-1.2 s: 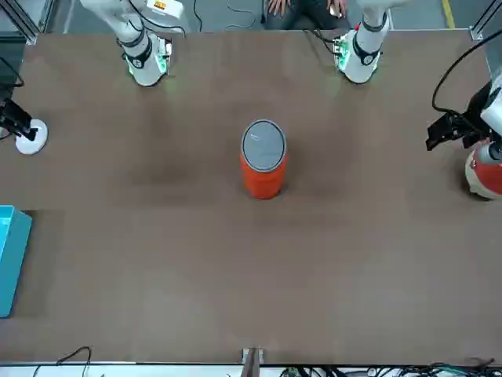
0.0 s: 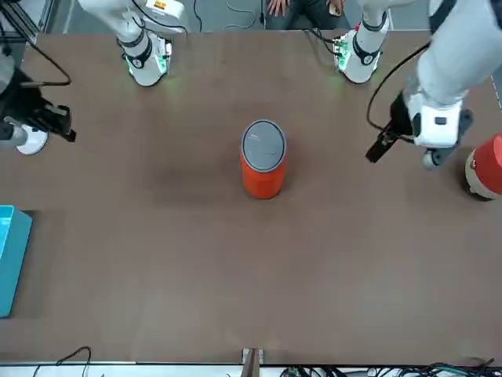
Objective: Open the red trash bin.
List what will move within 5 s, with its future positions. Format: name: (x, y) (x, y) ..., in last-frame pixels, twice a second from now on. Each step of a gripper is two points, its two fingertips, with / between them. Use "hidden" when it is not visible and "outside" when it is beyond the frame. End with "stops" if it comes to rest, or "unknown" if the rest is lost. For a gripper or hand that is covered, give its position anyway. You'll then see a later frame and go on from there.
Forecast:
left gripper: (71, 142)/(75, 134) (126, 141)/(130, 133) (180, 139)/(184, 132) (235, 137)/(238, 131) (249, 135)/(253, 130) (256, 132)/(260, 127) (259, 132)/(263, 127) (245, 133)/(250, 127) (210, 132)/(215, 125) (146, 139)/(150, 132) (58, 139)/(62, 130)
right gripper: (367, 156)/(373, 163) (340, 158)/(346, 163) (314, 160)/(319, 164) (287, 162)/(292, 164) (287, 162)/(292, 164) (287, 162)/(292, 164) (287, 162)/(292, 164) (287, 162)/(292, 164) (288, 163)/(294, 165) (310, 163)/(318, 166) (355, 168)/(363, 173)

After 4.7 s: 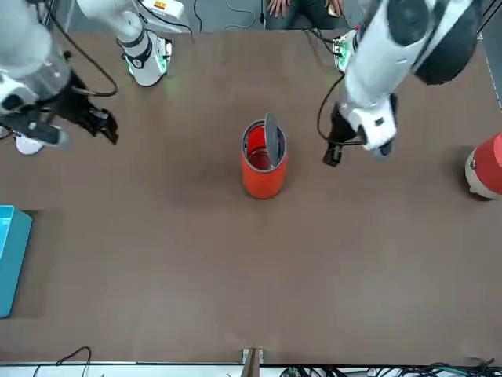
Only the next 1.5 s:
left gripper: (114, 144)/(117, 137) (20, 135)/(26, 126) (31, 132)/(35, 126) (35, 141)/(38, 132)
right gripper: (325, 163)/(334, 167) (375, 172)/(382, 177) (409, 167)/(413, 174) (423, 140)/(425, 148)

